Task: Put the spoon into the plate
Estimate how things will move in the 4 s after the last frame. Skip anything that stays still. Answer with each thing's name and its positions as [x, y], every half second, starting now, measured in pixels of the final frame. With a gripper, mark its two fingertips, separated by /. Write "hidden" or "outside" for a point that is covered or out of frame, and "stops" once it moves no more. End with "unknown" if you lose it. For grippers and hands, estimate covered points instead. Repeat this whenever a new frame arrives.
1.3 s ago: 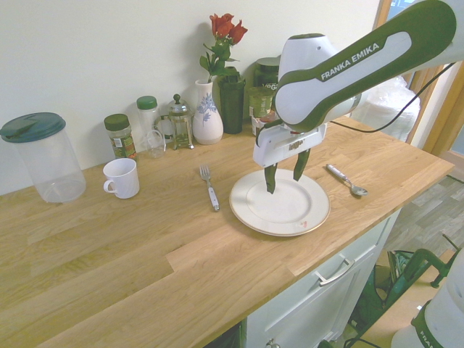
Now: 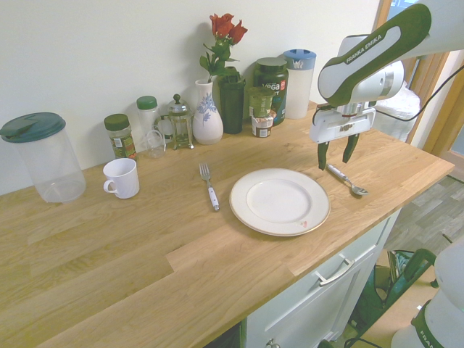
metal spoon with white handle: [347, 180] [347, 180] [347, 180] [346, 180] [344, 157] [300, 172] [277, 186] [274, 196] [273, 201]
robot gripper: [323, 170]/[345, 162] [328, 174]/[345, 168] [330, 175]/[339, 171] [331, 174]/[337, 171] [327, 151]/[334, 148] [283, 166]/[290, 163] [259, 179]/[267, 175] [257, 190]/[263, 186] [255, 194]/[262, 191]

